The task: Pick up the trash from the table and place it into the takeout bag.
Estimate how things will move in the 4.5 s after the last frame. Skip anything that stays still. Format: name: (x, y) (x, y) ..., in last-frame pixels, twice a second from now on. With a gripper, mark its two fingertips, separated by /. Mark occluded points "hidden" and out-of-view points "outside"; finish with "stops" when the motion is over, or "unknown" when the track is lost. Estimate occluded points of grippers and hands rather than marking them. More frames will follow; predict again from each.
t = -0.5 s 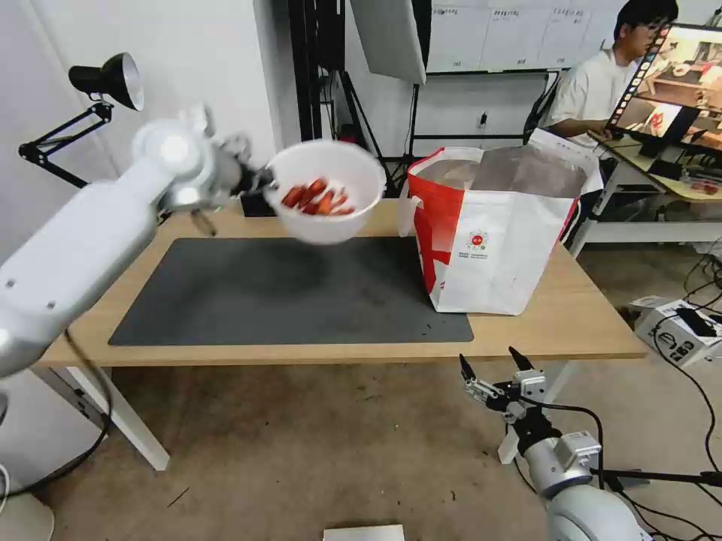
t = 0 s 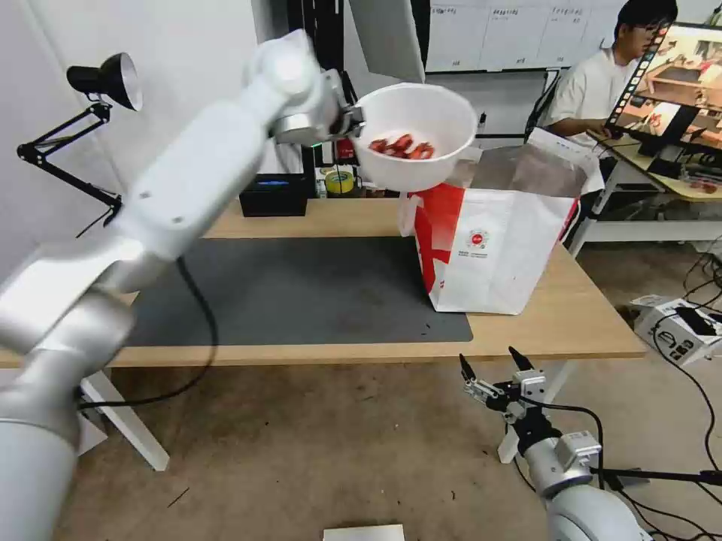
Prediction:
white plastic bowl with red scraps: (414, 136) (449, 142) (484, 148) hidden hidden hidden hidden hidden hidden hidden
robot's left gripper: (364, 131)/(364, 131) (421, 104)/(421, 104) (430, 130)/(431, 130) (430, 189)/(433, 189) (420, 161)/(451, 157) (286, 150)/(338, 151) (208, 208)/(261, 214) (160, 306)/(215, 304) (153, 331)/(210, 326) (153, 331)/(209, 326)

